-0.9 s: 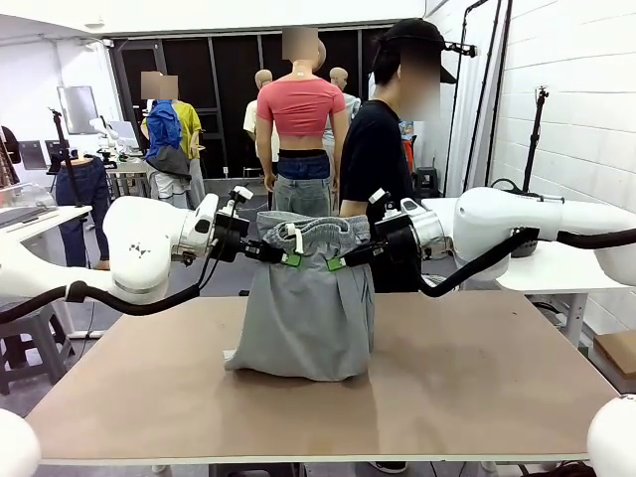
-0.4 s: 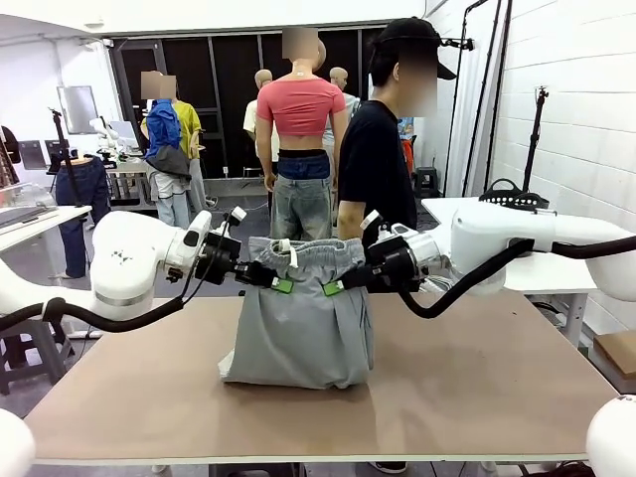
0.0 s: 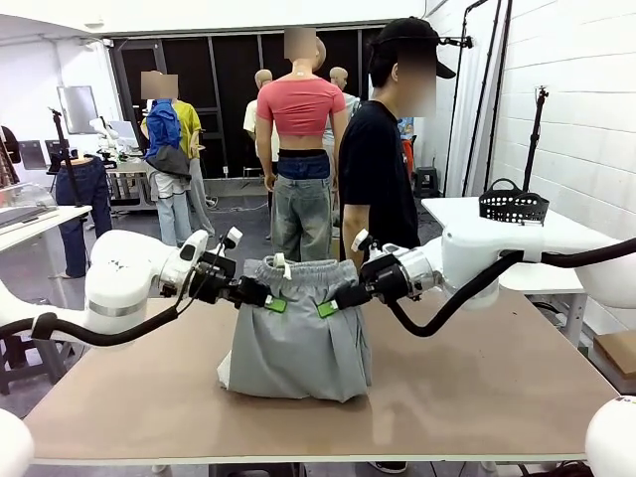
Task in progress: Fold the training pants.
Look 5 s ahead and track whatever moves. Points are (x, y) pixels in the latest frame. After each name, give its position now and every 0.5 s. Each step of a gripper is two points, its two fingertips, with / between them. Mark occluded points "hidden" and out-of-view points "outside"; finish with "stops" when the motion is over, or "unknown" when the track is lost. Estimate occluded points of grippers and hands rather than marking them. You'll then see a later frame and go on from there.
gray training pants: (297, 333) (297, 345) (297, 347) (296, 346) (295, 345) (295, 344) (295, 344) (295, 344) (295, 346) (295, 348) (295, 352)
robot's left gripper: (285, 308)/(285, 309) (287, 327)/(286, 328) (287, 326)/(287, 327) (285, 316)/(284, 318) (286, 321)/(286, 322) (287, 323)/(287, 325) (288, 318)/(287, 320) (288, 318)/(287, 320) (290, 315)/(290, 317) (290, 327)/(290, 329) (286, 326)/(282, 334)
robot's right gripper: (319, 311)/(319, 311) (317, 331)/(317, 330) (316, 329)/(317, 328) (313, 320)/(312, 318) (309, 321)/(309, 319) (311, 322)/(310, 320) (310, 318)/(309, 316) (311, 319)/(311, 316) (314, 319)/(313, 317) (316, 326)/(315, 324) (323, 330)/(319, 322)

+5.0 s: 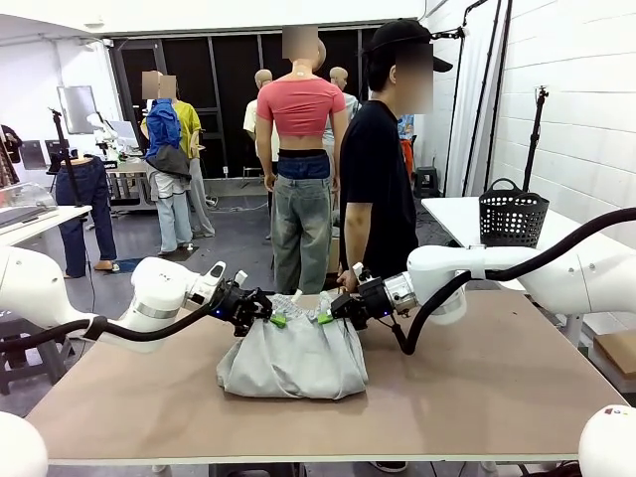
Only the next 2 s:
robot's left gripper: (286, 326)/(282, 334) (279, 316)/(267, 336) (253, 299)/(237, 324) (245, 291)/(229, 315) (245, 292)/(229, 316)
robot's right gripper: (323, 330)/(319, 322) (340, 328)/(327, 312) (358, 307)/(339, 293) (363, 300)/(344, 287) (363, 302)/(344, 288)

